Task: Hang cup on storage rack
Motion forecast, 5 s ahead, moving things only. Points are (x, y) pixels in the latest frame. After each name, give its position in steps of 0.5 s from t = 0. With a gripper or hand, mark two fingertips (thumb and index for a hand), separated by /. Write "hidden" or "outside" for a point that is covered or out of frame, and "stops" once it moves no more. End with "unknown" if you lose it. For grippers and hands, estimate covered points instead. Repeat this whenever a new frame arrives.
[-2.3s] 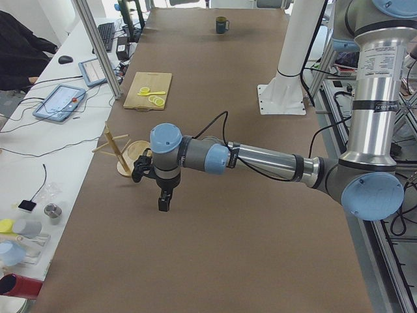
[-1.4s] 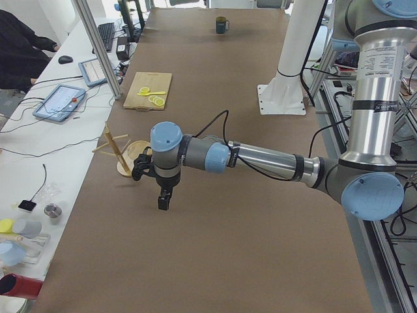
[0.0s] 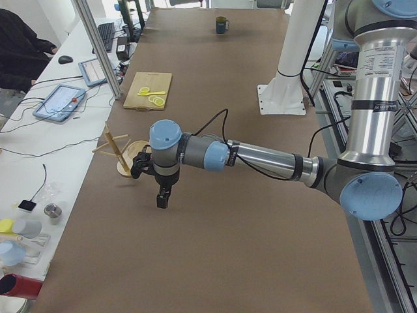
robot's right gripper: (202, 5)/outside (202, 6)/outside (202, 6)/(203, 0) (203, 6)/(204, 1) (209, 8)/(209, 3) (215, 10)/(215, 5) (217, 15)/(217, 12) (217, 16)/(217, 13) (218, 17)/(217, 14) (218, 18)/(217, 15) (220, 20)/(220, 18)

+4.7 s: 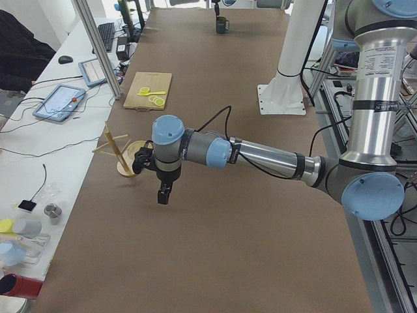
dark blue mug with yellow interior: (222, 25) (222, 25) (223, 25) (211, 17) (198, 22) (189, 33) (187, 51) (191, 71) (194, 85) (195, 88) (196, 91)
robot's left gripper: (165, 202)/(172, 181) (166, 199)/(173, 178) (167, 198)/(174, 177) (167, 197)/(173, 176) (165, 193)/(172, 172) (165, 193)/(172, 172) (166, 194)/(172, 173) stops
robot's right gripper: (219, 19)/(218, 17) (221, 20)/(221, 19) (221, 19)/(221, 19) (213, 13)/(213, 13) (200, 14)/(200, 14) (189, 29)/(189, 29) (192, 47)/(192, 47) (196, 68)/(197, 68) (198, 82)/(199, 81) (200, 84)/(200, 84) (198, 87)/(202, 84)

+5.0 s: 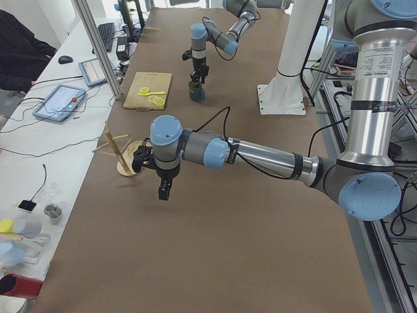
robot's left gripper: (166, 197)/(172, 175) (164, 186)/(172, 166) (168, 165)/(178, 148) (169, 142)/(180, 127) (172, 125)/(183, 111) (174, 113)/(187, 102) (185, 103)/(197, 94) (197, 98)/(207, 89) (200, 100)/(209, 91) stops
robot's right gripper: (198, 87)/(202, 84) (192, 82)/(202, 76) (189, 58)/(199, 55) (188, 40)/(196, 37) (189, 26)/(194, 23) (192, 17)/(196, 13) (193, 13)/(195, 9) stops

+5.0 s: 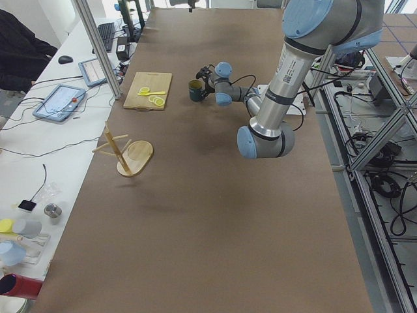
dark blue mug with yellow interior: (196, 91) (196, 91) (186, 85) (174, 77) (162, 70) (139, 72) (122, 76) (114, 85) (110, 95) (107, 105) (107, 108)
robot's left gripper: (200, 100)/(208, 92) (199, 99)/(204, 95) (199, 93)/(201, 91) (191, 81)/(193, 79) (172, 77)/(172, 73) (153, 76)/(152, 72) (132, 77)/(131, 73) (120, 85)/(118, 82) (116, 98)/(113, 95) (116, 101)/(114, 98) (118, 102)/(115, 99)

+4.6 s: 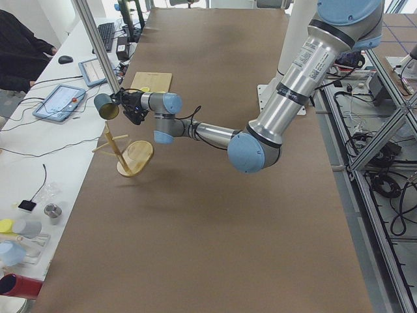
dark blue mug with yellow interior: (106, 106) (107, 108) (108, 110) (109, 113) (111, 116) (112, 120) (114, 123) (110, 127) stops
person's hand: (54, 53)/(57, 51) (56, 57)/(60, 54) (58, 61)/(62, 58) (60, 62)/(66, 60) (63, 63)/(69, 61) stops
robot's left gripper: (117, 101)/(114, 98) (118, 102)/(115, 99) (118, 104)/(115, 101) (117, 106)/(114, 103) (119, 108)/(116, 106) (122, 113)/(119, 111) (124, 117)/(121, 115) (121, 119)/(118, 117) (125, 123)/(114, 116) (124, 122)/(109, 112) (130, 116)/(114, 104)

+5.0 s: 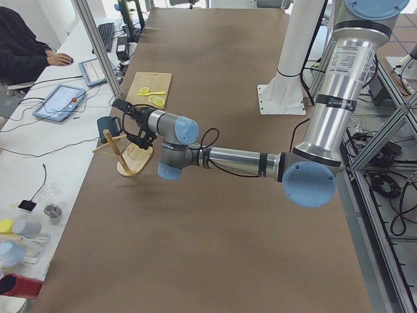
robot's left gripper: (130, 116)/(114, 104) (136, 112)/(121, 96) (122, 121)/(117, 93) (118, 151)/(121, 119) (117, 179)/(122, 153) (134, 202)/(142, 181) (154, 208)/(163, 187) (164, 201)/(170, 180) (169, 210)/(173, 189) (174, 222)/(177, 200) (177, 220)/(179, 198)
robot's right gripper: (191, 9)/(194, 5) (192, 9)/(195, 5) (193, 10)/(195, 5) (193, 10)/(196, 6) (195, 8)/(198, 3) (200, 3)/outside (205, 2)/outside (208, 4)/outside (204, 5)/outside (200, 4)/outside (199, 6)/(202, 1)

